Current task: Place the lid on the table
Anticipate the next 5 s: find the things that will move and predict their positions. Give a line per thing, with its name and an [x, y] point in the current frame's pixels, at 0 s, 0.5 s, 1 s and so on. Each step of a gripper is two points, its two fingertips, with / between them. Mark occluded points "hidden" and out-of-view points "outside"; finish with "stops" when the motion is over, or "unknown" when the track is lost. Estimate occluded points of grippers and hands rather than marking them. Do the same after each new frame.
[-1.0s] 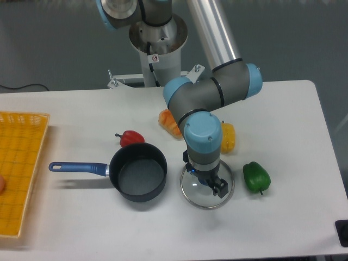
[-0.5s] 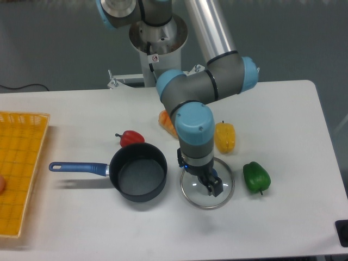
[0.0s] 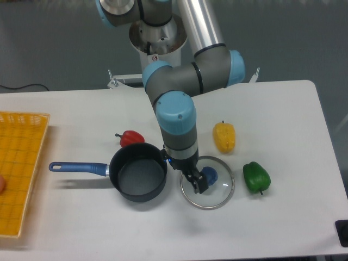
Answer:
gripper: [198, 189]/[178, 168] [187, 190]/[167, 168] [194, 188]/[175, 167] [204, 187]/[188, 164] [210, 190]/[194, 166] [214, 190]/[198, 166] [216, 192]/[200, 168] [220, 188]/[203, 166] [220, 186]/[201, 165] [217, 186]/[202, 170] [213, 182]/[200, 168]

